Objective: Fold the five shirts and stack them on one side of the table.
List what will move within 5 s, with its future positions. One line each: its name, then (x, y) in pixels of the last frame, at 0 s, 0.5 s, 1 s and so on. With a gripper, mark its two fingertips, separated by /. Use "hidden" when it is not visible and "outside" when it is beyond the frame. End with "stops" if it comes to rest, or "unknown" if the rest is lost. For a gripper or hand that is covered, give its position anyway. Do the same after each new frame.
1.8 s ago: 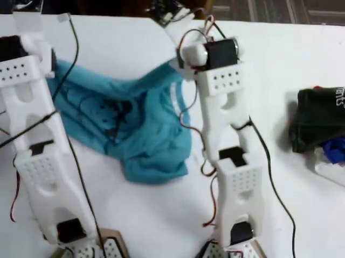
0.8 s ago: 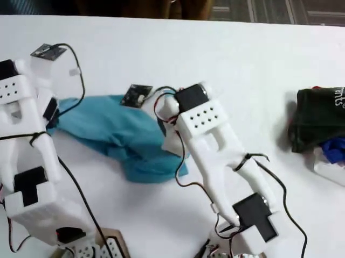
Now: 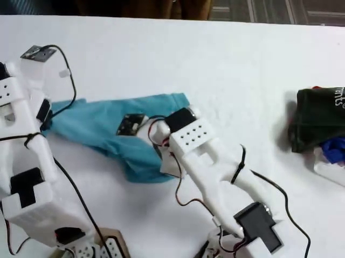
left gripper: (42, 129)/(45, 128) (40, 125)/(59, 125) (37, 105)/(54, 99) (46, 106)/(62, 103) (51, 103)/(61, 101) (56, 101)/(60, 99) (57, 102)/(64, 99) (58, 104)/(67, 98) (56, 101)/(66, 94) (47, 99)/(56, 94) (47, 110)/(58, 107)
right gripper: (176, 173)/(172, 169) (179, 167)/(172, 154) (185, 121)/(179, 110) (180, 100)/(176, 90) (190, 103)/(186, 96) (199, 105)/(197, 102) (189, 107)/(187, 103) (180, 108)/(177, 105) (183, 107)/(180, 103) (193, 102)/(190, 99) (198, 97)/(195, 94)

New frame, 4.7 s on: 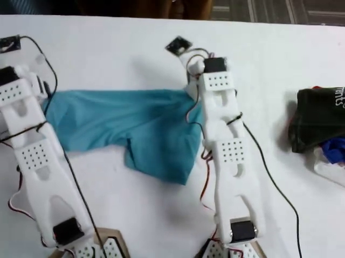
left gripper: (42, 100)/(51, 95) (50, 116)/(63, 114) (58, 132)/(76, 133) (47, 121)/(64, 121) (40, 104)/(51, 101) (52, 100)/(58, 96) (61, 101)/(65, 99) (54, 106)/(60, 103) (44, 116)/(50, 111) (37, 130)/(45, 123) (48, 156)/(58, 150)
right gripper: (196, 100)/(194, 96) (198, 95)/(195, 92) (201, 90)/(197, 88) (200, 92)/(197, 90) (197, 93)/(194, 90) (190, 101)/(187, 98) (195, 101)/(192, 96) (212, 103)/(209, 95) (231, 111)/(228, 102) (237, 127)/(234, 116) (197, 169)/(191, 155)

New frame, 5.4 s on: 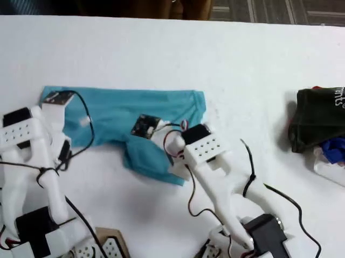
teal shirt: (124, 126) (124, 126) (124, 125) (123, 123) (123, 121) (121, 116) stops
left gripper: (55, 169)/(66, 169) (58, 170)/(73, 172) (58, 168)/(72, 170) (57, 167)/(71, 168) stops
right gripper: (182, 178)/(177, 165) (184, 192)/(178, 179) (181, 181)/(175, 172) (177, 171)/(173, 165) (173, 154)/(170, 151) (172, 134)/(169, 130) (171, 126)/(167, 123) (173, 120)/(170, 115) (176, 114)/(172, 108) (176, 115)/(171, 105) (151, 127)/(146, 116)

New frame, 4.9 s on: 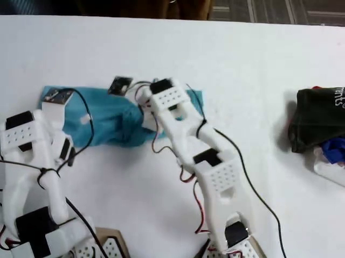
left gripper: (57, 166)/(71, 166) (56, 164)/(70, 164) (56, 163)/(70, 163) (56, 163)/(70, 162) (50, 165)/(64, 164) (45, 166)/(59, 166) (36, 177)/(51, 179) (27, 191)/(43, 194) (28, 180)/(45, 184) (34, 156)/(53, 159) (43, 135)/(61, 137)
right gripper: (154, 131)/(148, 119) (140, 115)/(136, 105) (150, 111)/(145, 101) (159, 108)/(154, 97) (143, 113)/(137, 103) (126, 119)/(120, 108) (148, 107)/(143, 97) (200, 109)/(196, 96) (229, 129)/(225, 114) (240, 149)/(236, 135) (248, 166)/(245, 152)

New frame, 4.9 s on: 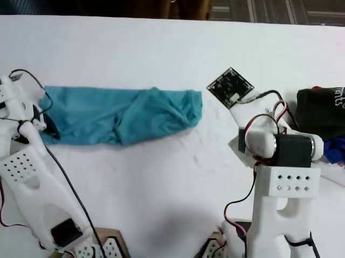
teal shirt: (119, 114) (122, 114) (126, 113) (128, 110) (127, 109) (127, 109) (127, 109) (126, 109) (123, 109) (120, 108) (114, 108)
left gripper: (39, 137)/(59, 139) (56, 131)/(68, 131) (97, 119)/(103, 117) (143, 97)/(148, 97) (82, 87)/(89, 86) (69, 94)/(88, 93) (47, 111)/(67, 113) (62, 117)/(79, 118) (54, 114)/(66, 113) (47, 110)/(53, 108) (45, 109)/(52, 106)
right gripper: (248, 166)/(245, 152) (248, 166)/(245, 152) (254, 166)/(251, 151) (267, 166)/(265, 149) (268, 161)/(266, 145) (264, 160)/(261, 145) stops

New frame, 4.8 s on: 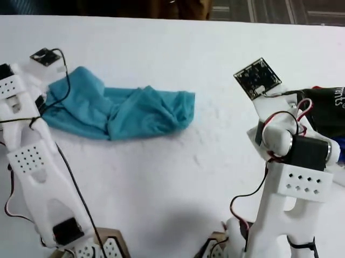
left gripper: (40, 112)/(44, 110) (54, 104)/(63, 101) (68, 97)/(81, 92) (65, 92)/(76, 86) (57, 88)/(65, 82) (56, 91)/(68, 84) (66, 90)/(74, 85) (73, 85)/(77, 83) (78, 81)/(82, 79) (78, 82)/(82, 80) (55, 85)/(60, 83)

